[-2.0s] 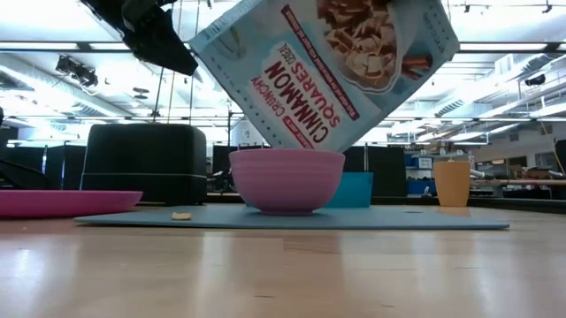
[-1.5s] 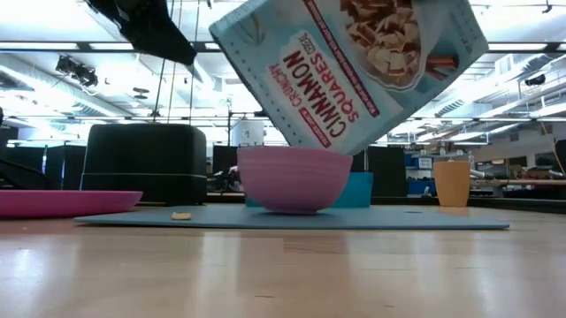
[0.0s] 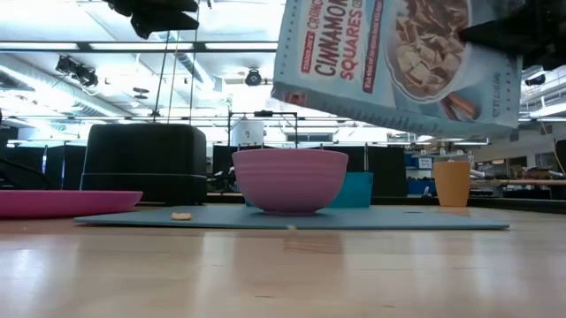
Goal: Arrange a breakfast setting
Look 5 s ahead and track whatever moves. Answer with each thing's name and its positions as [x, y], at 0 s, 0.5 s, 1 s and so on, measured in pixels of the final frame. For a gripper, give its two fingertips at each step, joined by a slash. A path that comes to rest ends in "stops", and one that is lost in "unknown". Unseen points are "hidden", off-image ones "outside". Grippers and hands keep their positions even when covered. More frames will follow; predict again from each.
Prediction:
cinnamon squares cereal bag: [402, 51] [443, 9] [440, 0] [423, 0] [408, 0] [394, 0] [381, 0] [389, 0] [436, 40] [463, 80] [469, 104]
small cereal crumb: [291, 228] [297, 241] stops
robot's left gripper: [199, 25]/[197, 8] [216, 10]/outside [309, 5]/outside outside outside outside outside outside outside [430, 67]/[431, 67] [443, 98]/[444, 97]
robot's right gripper: [460, 38]/[446, 51] outside outside outside outside outside/[412, 15] [447, 36]/[427, 60] [434, 22]/[431, 41] outside outside outside

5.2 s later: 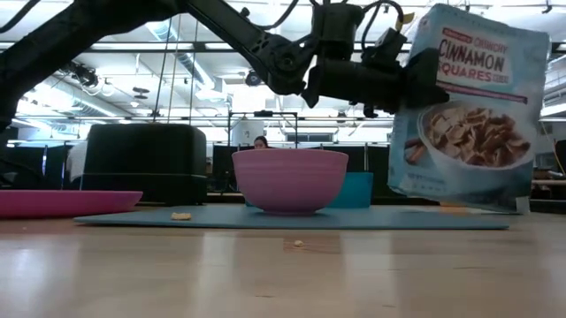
robot's left gripper: [444, 95]/[450, 93] [436, 103]/[452, 96] [405, 103]/[424, 96] [345, 68]/[356, 56] [230, 91]/[229, 76] [186, 201]/[181, 211] [180, 217]/[176, 223] [181, 218]/[169, 224] [180, 216]/[168, 220] [176, 217]/[165, 221] [180, 208]/[165, 215]

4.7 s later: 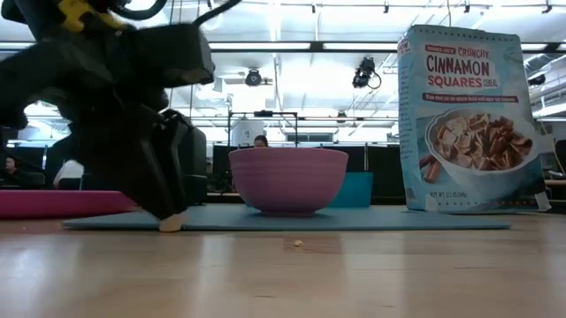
cereal square: [172, 222] [175, 222] [184, 224] [187, 225] [191, 225] [193, 225] [199, 224] [198, 224] [207, 228] [218, 232] [218, 232]
robot's left gripper: [180, 210]/[166, 214] [180, 216]/[167, 223] [182, 228]/[169, 235] [184, 228]/[165, 236] [199, 225]/[177, 240] [199, 226]/[187, 236] [202, 220]/[189, 228] [204, 216]/[191, 224] [203, 227]/[188, 235] [199, 223]/[191, 227] [206, 174]/[194, 167]

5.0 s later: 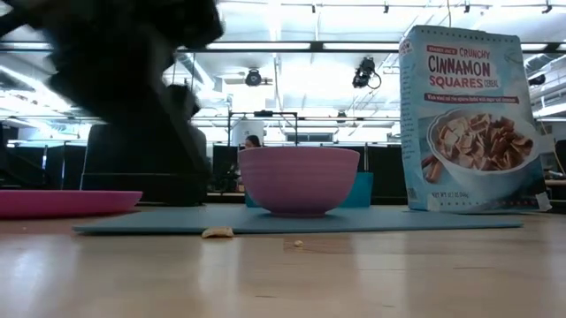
cereal square: [218, 232] [218, 232] [218, 232] [218, 233] [219, 234] [219, 235] [236, 205] [279, 141] hidden hidden hidden
robot's left gripper: [206, 174]/[194, 167] [160, 236]/[144, 237] [202, 219]/[193, 221] [225, 237]/[219, 240] [212, 243]/[201, 253] [212, 244]/[205, 251] [228, 216]/[223, 220] [293, 115]/[293, 113] [304, 141]/[306, 140] [293, 63]/[295, 53] [197, 14]/outside

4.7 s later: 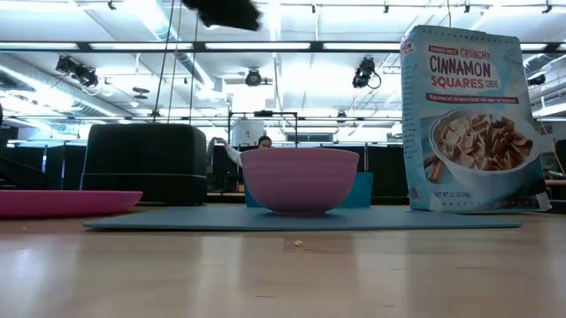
pink bowl: [300, 179] [300, 179] [300, 179] [300, 179] [300, 179] [304, 179] [316, 180] [328, 180] [334, 180] stops
magenta plate: [60, 203] [60, 203] [60, 203] [60, 203] [73, 195] [109, 164] [151, 169] [192, 173] [205, 193] [208, 202] [208, 202]
robot's left gripper: [259, 29]/[259, 19] [145, 6]/outside [86, 80]/[74, 63] [97, 178]/[92, 177] [87, 213]/[82, 216] [103, 148]/[102, 148] [105, 145]/[103, 144] [151, 153]/[149, 153] [183, 157]/[177, 157] [197, 124]/[185, 121] [224, 105]/[217, 103]
robot's right gripper: outside outside outside [355, 49]/[337, 58] [350, 52]/[334, 59] [357, 33]/[341, 44] [358, 33]/[341, 45] [360, 28]/[341, 43] [425, 57]/[391, 81] [507, 114]/[459, 131] [484, 168]/[459, 177]

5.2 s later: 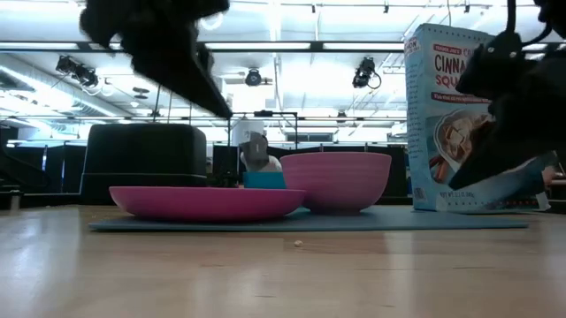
pink bowl: [336, 180] [337, 180] [338, 180] [335, 180] [331, 180] [329, 180] [326, 180] [315, 180] [306, 179] stops
magenta plate: [208, 202] [201, 202] [193, 202] [188, 202] [183, 202] [178, 203] [175, 203] [167, 203] [155, 202] stops
blue placemat: [307, 218] [307, 219] [307, 221] [303, 221] [298, 221] [294, 221] stops
robot's left gripper: [231, 115]/[226, 113] [233, 125]/[231, 124] [237, 147]/[239, 149] [241, 187]/[245, 189] [216, 211]/[221, 213] [212, 207]/[215, 209] [224, 193]/[228, 195] [232, 203]/[236, 205] [223, 175]/[226, 177] [196, 111]/[195, 104] [203, 51]/[202, 46]
robot's right gripper: [457, 183]/[449, 190] [453, 226]/[450, 227] [468, 199]/[452, 205] [455, 224]/[443, 220] [450, 229]/[436, 224] [455, 216]/[436, 216] [386, 179]/[393, 187] [345, 164]/[364, 176] [363, 153]/[368, 164] [391, 170]/[388, 174] [418, 61]/[396, 90]

